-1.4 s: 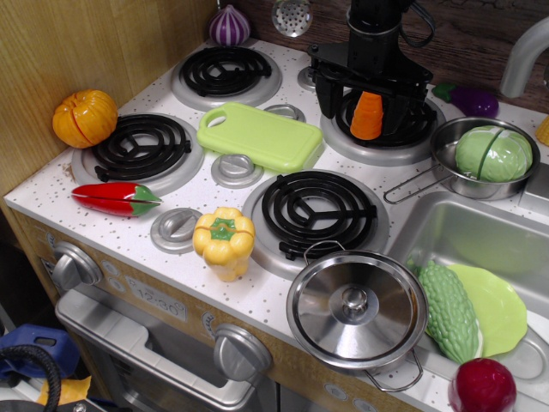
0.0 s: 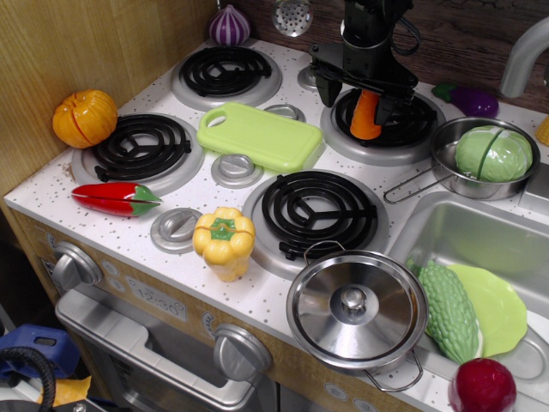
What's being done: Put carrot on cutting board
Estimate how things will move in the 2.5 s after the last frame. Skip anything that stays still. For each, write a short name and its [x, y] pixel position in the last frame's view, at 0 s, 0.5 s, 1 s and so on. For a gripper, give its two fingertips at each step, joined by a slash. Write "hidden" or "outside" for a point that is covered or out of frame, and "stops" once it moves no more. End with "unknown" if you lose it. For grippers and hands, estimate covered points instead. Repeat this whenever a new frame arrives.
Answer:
orange toy carrot: [367, 114] [359, 111] [332, 105] [313, 109] [294, 113] [276, 118]
black robot gripper: [329, 107]/[380, 125] [337, 111]/[373, 122] [315, 102]/[346, 116] [295, 105]/[328, 119] [275, 108]/[311, 123] [254, 111]/[293, 126]

